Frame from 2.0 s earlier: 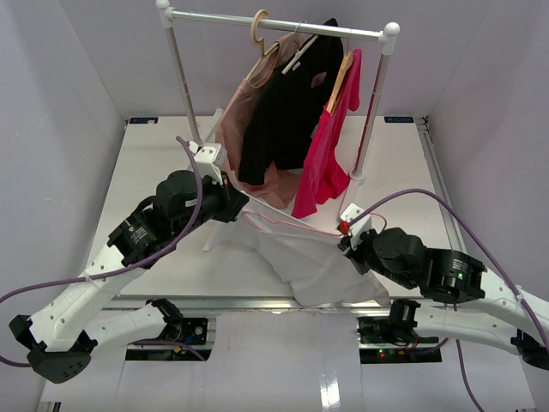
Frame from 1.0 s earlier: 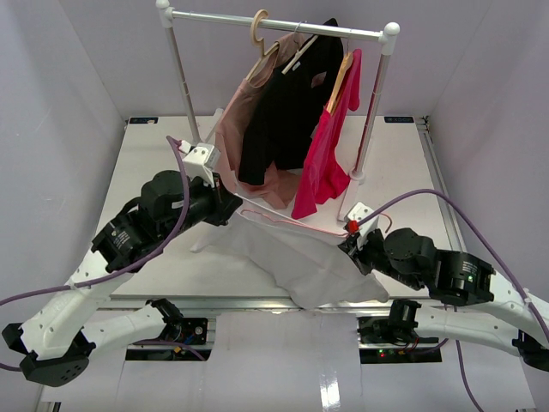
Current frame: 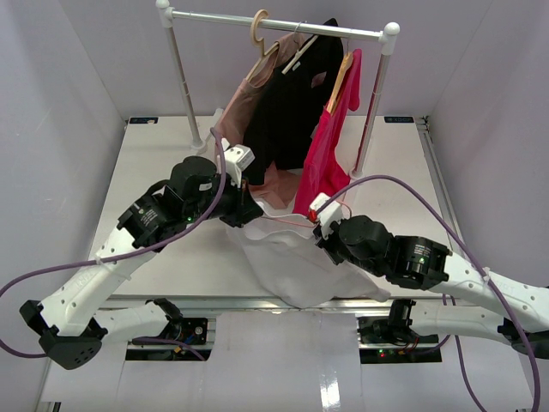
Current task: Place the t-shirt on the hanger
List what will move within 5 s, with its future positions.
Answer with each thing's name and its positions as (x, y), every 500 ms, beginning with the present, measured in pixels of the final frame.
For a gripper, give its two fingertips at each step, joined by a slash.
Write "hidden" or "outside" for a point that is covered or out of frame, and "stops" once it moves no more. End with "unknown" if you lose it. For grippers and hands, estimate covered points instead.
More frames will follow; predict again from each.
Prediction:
white t-shirt: (298, 261) (291, 263) (280, 267) (278, 267) (276, 266) (275, 266) (272, 267) (273, 268) (277, 268) (282, 270) (284, 272)
pink wire hanger: (296, 233) (285, 234) (282, 237) (281, 237) (280, 236) (279, 234) (277, 233) (274, 233) (271, 231) stops
robot's left gripper: (262, 212)/(262, 212) (275, 214)/(285, 222) (288, 220)/(294, 232) (291, 227)/(295, 237) (296, 219)/(298, 228) (300, 220)/(301, 224) (299, 223)/(299, 223) (301, 223)/(301, 223) (288, 216)/(288, 216) (285, 220)/(285, 220) (281, 222)/(281, 222)
robot's right gripper: (317, 236)/(317, 236) (300, 236)/(300, 236) (295, 240)/(295, 240) (292, 241)/(292, 241) (291, 242)/(291, 242) (290, 242)/(290, 242) (289, 243)/(289, 242) (288, 243)/(288, 243) (304, 242)/(304, 241) (313, 247)/(313, 246) (318, 249)/(324, 238)

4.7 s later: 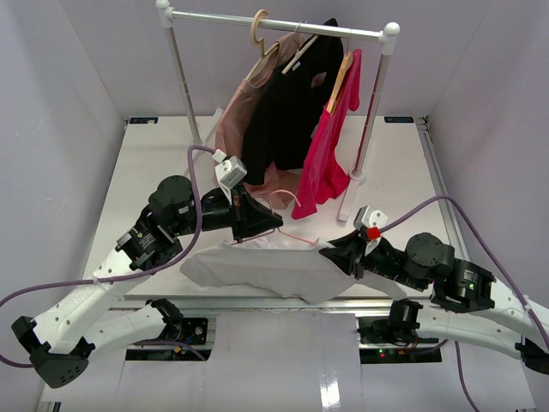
white t-shirt: (285, 270) (284, 273) (283, 275) (283, 275) (282, 274) (278, 274) (275, 276) (279, 276) (289, 277) (293, 279) (294, 280)
pink wire hanger: (271, 234) (270, 236) (269, 237) (269, 236) (270, 239) (269, 238) (270, 243) (279, 247) (293, 247) (299, 249) (299, 250)
robot's left gripper: (282, 220)/(282, 220) (280, 223)/(280, 223) (280, 223)/(280, 223) (280, 221)/(280, 221) (278, 223)/(278, 223) (278, 222)/(278, 222) (276, 226)/(277, 226) (265, 214)/(271, 228) (252, 226)/(258, 249) (246, 231)/(250, 260) (258, 242)/(259, 264)
robot's right gripper: (319, 248)/(321, 243) (322, 247)/(327, 238) (320, 251)/(327, 238) (297, 257)/(303, 240) (306, 249)/(306, 248) (303, 258)/(307, 246) (300, 258)/(300, 257) (310, 260)/(310, 260) (322, 259)/(322, 259) (326, 262)/(326, 262) (327, 264)/(327, 263)

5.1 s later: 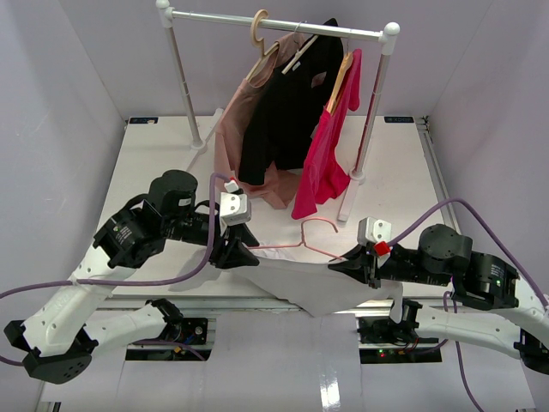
white t-shirt: (294, 281) (286, 281) (270, 276) (260, 263) (237, 250) (232, 251) (216, 231) (195, 187) (204, 140) (212, 128) (214, 126)
pink wire hanger: (299, 251) (292, 240) (269, 227) (249, 213) (210, 197) (201, 199) (181, 172) (184, 125) (200, 79) (210, 66) (213, 62)
robot's left gripper: (260, 246)/(260, 263) (260, 261)/(260, 261) (240, 255)/(240, 255) (229, 242)/(229, 242) (200, 233)/(200, 233) (191, 240)/(191, 240) (177, 218)/(177, 218) (175, 161)/(175, 161) (189, 119)/(189, 119) (198, 104)/(198, 104) (198, 92)/(198, 92)
robot's right gripper: (327, 264)/(327, 263) (324, 268)/(327, 253) (336, 260)/(347, 231) (361, 251)/(375, 222) (373, 254)/(386, 224) (379, 254)/(392, 224) (381, 256)/(395, 226) (378, 259)/(391, 230) (376, 262)/(388, 233) (368, 269)/(379, 240) (371, 274)/(380, 245)

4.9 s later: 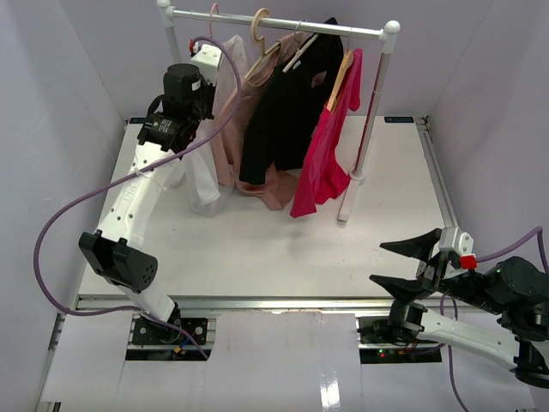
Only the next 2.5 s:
robot's left gripper: (202, 96)/(202, 96) (196, 88)/(196, 88) (202, 97)/(204, 98) (171, 88)/(202, 92) (192, 136)/(220, 144) (233, 208)/(252, 220)
robot's right gripper: (369, 274)/(379, 244) (371, 275)/(380, 245) (370, 276)/(380, 246) (367, 271)/(382, 237) (358, 236)/(384, 219) (352, 228)/(383, 222)

